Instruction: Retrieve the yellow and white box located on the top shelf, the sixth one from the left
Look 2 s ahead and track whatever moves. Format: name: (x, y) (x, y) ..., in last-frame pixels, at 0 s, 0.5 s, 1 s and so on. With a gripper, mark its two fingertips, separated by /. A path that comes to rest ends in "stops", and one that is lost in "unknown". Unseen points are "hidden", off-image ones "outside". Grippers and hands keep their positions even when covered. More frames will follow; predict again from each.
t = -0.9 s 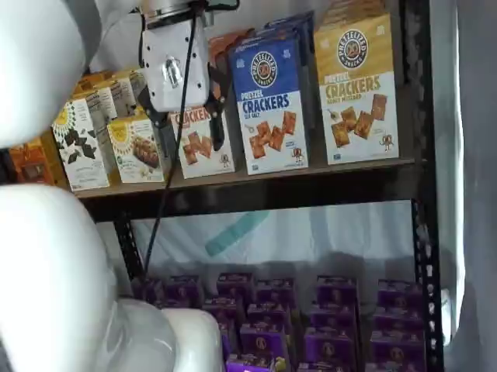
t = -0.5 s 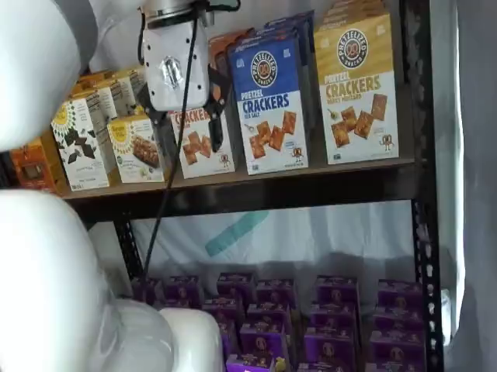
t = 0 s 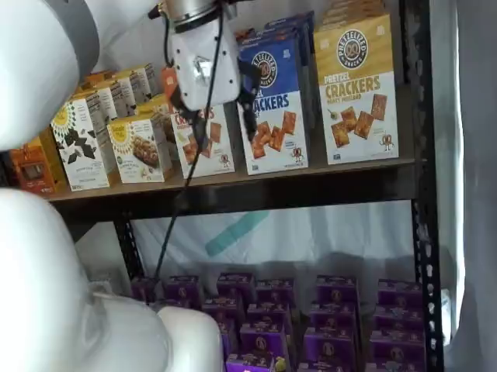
gripper: (204, 146)/(248, 137) (250, 132)/(294, 120) (281, 116)/(327, 102) (292, 100)/(338, 87) (296, 85)/(343, 72)

